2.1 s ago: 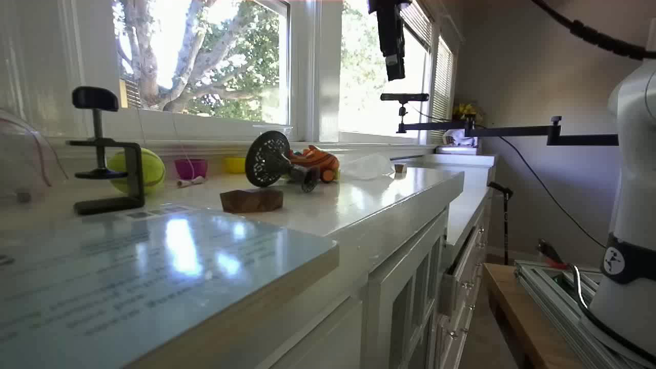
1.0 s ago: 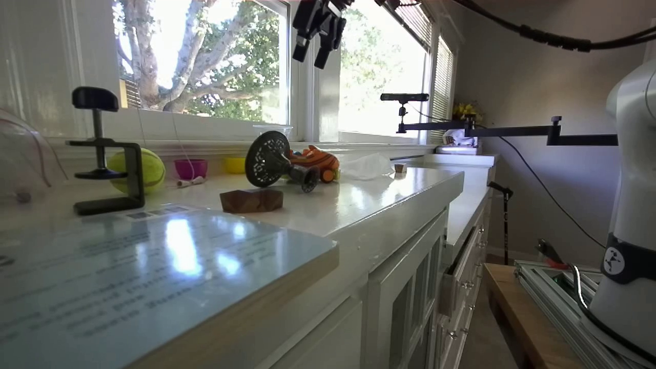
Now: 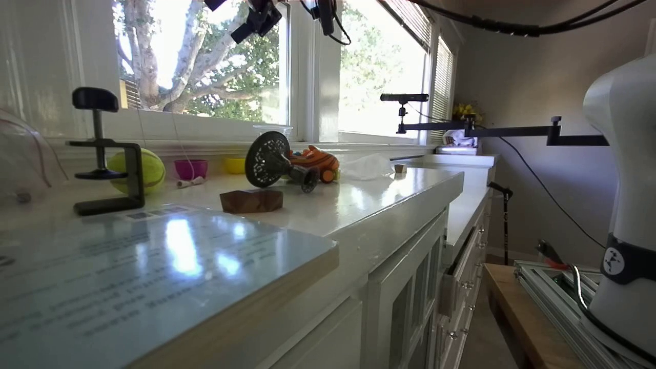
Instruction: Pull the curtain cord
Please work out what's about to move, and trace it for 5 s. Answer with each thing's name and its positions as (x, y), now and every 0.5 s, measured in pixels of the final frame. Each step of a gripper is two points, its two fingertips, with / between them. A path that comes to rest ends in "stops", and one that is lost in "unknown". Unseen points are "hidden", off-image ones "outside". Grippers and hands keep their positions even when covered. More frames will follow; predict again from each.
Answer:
gripper: (234, 41)/(210, 11) (223, 55)/(205, 35) (193, 57)/(173, 40) (157, 47)/(130, 28) (166, 29)/(136, 13) outside outside outside outside outside outside

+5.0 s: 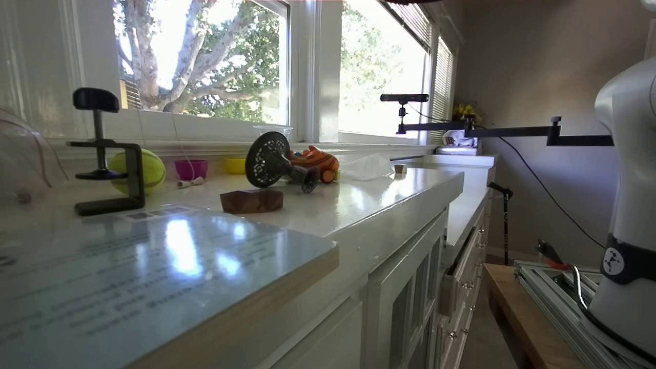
white curtain cord with tassels: (167, 115) (167, 115) (170, 117) (156, 118) (142, 118) (129, 119) (121, 119) (120, 115) (117, 109) (90, 110) (66, 110)

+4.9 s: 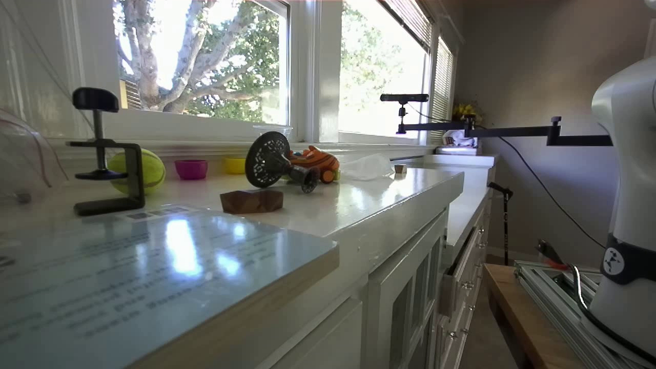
white curtain cord with tassels: (70, 105) (45, 143) (33, 128) (27, 145) hidden hidden hidden hidden hidden (82, 117) (76, 142)

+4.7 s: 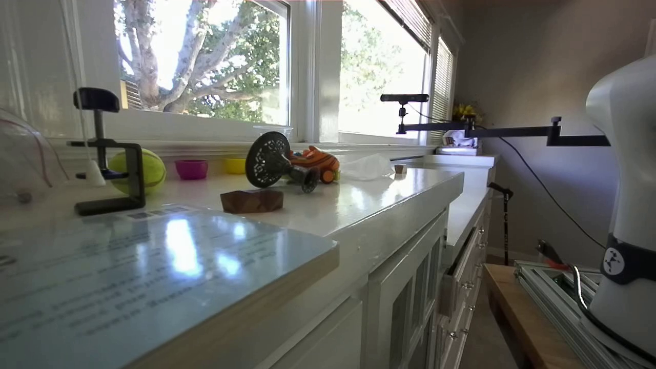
white curtain cord with tassels: (82, 117) (71, 163) (61, 210) (48, 234) (33, 212) (22, 195) hidden hidden (179, 154) (169, 150) (151, 143)

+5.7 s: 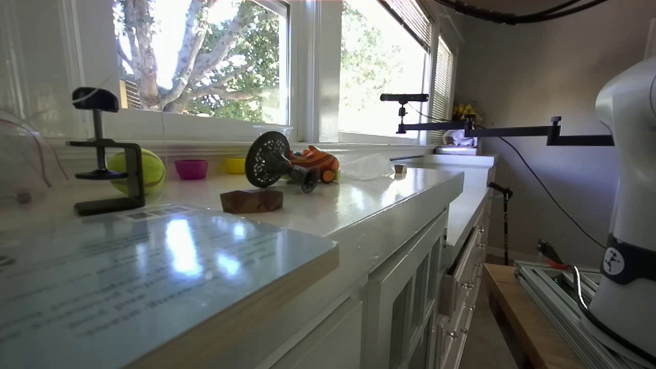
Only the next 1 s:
gripper: outside (256, 27)/(241, 16) (295, 46)/(273, 39)

